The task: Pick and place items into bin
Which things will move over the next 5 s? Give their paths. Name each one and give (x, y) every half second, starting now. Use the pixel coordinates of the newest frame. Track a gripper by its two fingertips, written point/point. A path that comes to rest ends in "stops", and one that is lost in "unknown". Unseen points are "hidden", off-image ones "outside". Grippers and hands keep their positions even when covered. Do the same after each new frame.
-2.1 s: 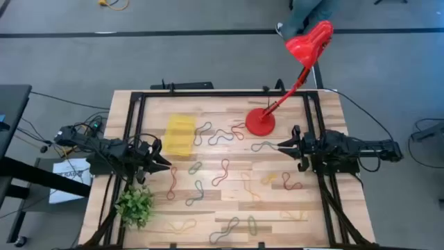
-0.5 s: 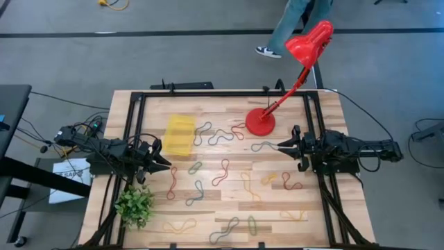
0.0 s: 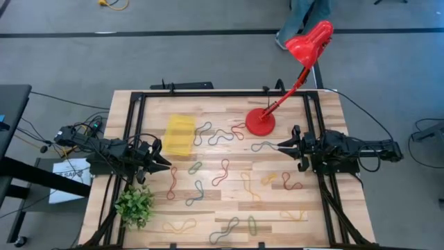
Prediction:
robot's left gripper: (171, 165)/(170, 168) (172, 165)/(170, 168) (172, 165)/(170, 168) (172, 165)/(170, 168) (172, 165)/(170, 168) (172, 165)/(170, 168) (172, 165)/(170, 168) (171, 165)/(170, 169) (171, 156)/(171, 159) stops
robot's right gripper: (278, 149)/(277, 145) (278, 149)/(277, 145) (278, 149)/(277, 145) (278, 149)/(277, 145) (278, 149)/(277, 145) (278, 149)/(277, 145) (278, 149)/(277, 145) (278, 149)/(277, 145) (278, 149)/(277, 145) (285, 142)/(284, 138) (268, 158)/(268, 155)

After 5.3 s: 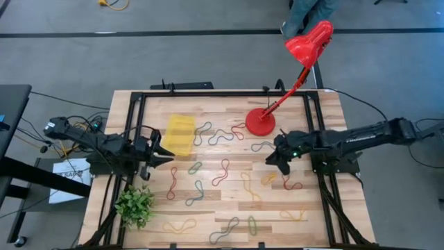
yellow rubber band: (269, 178) (269, 178) (269, 178) (269, 178) (269, 178) (269, 180) (268, 181) (260, 179) (233, 163) (196, 136) (181, 127)
robot's left gripper: (176, 156)/(175, 160) (191, 158)/(191, 162) (193, 158)/(192, 162) (193, 158)/(192, 162) (193, 158)/(192, 162) (193, 158)/(192, 162) (193, 158)/(192, 162) (193, 158)/(192, 162) (192, 159)/(192, 162) (187, 161)/(187, 164) (185, 163)/(184, 167)
robot's right gripper: (265, 164)/(265, 161) (266, 172)/(266, 169) (260, 163)/(260, 160) (269, 175)/(270, 172) (271, 176)/(271, 173) (272, 180)/(272, 176) (270, 181)/(270, 178) (263, 180)/(263, 180) (230, 148)/(230, 147) (197, 126)/(197, 126) (178, 125)/(178, 125)

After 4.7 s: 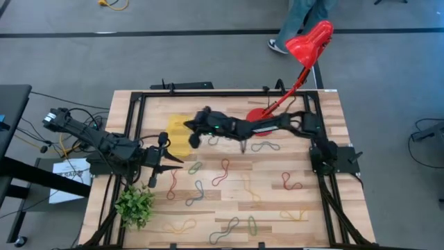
robot's right gripper: (183, 124)/(183, 124) (177, 126)/(178, 125) (180, 131)/(181, 128) (234, 145)/(235, 142) (269, 182)/(270, 178) (293, 215)/(294, 211) (293, 221)/(295, 218) (295, 222)/(296, 219) (286, 215)/(286, 215) (236, 186)/(236, 186) (198, 135)/(198, 135)

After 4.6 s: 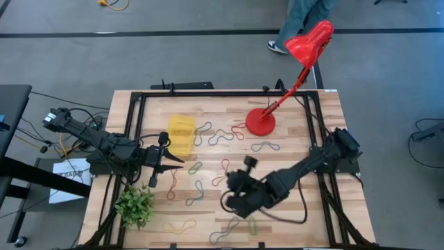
yellow rubber band: hidden hidden (181, 117) (182, 123) (182, 128) stops
robot's right gripper: (226, 173)/(226, 173) (194, 127)/(194, 127) (180, 114)/(180, 114) (183, 119)/(184, 118) (193, 139)/(194, 137) (238, 182)/(238, 178) (252, 188)/(253, 185) (248, 191)/(249, 188) (247, 189)/(248, 188) (235, 189)/(235, 189) (205, 133)/(205, 133)

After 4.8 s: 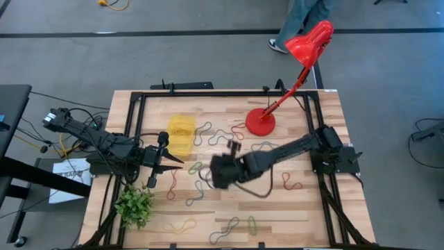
robot's left gripper: (184, 164)/(183, 168) (183, 166)/(182, 171) (183, 167)/(182, 171) (183, 166)/(182, 170) (183, 166)/(182, 170) (184, 167)/(183, 171) (179, 176)/(177, 180) (187, 197)/(184, 200) (214, 175)/(213, 178) (208, 195)/(208, 198) (199, 206)/(198, 210)
robot's right gripper: (217, 158)/(217, 158) (184, 120)/(184, 120) (180, 121)/(180, 121) (180, 127)/(180, 126) (180, 129)/(182, 126) (199, 143)/(200, 138) (252, 162)/(254, 157) (276, 205)/(275, 199) (264, 194)/(264, 189) (258, 186)/(258, 181) (258, 180)/(258, 175)

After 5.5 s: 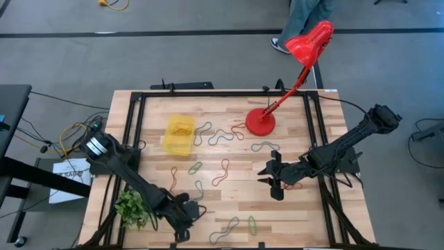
robot's left gripper: (193, 222)/(193, 226) (191, 220)/(191, 224) (191, 214)/(191, 217) (190, 218)/(190, 222) (191, 217)/(191, 220) (191, 218)/(191, 218) (195, 200)/(195, 200) (196, 149)/(196, 149) (181, 120)/(181, 120) (165, 121)/(165, 121) (169, 118)/(169, 118)

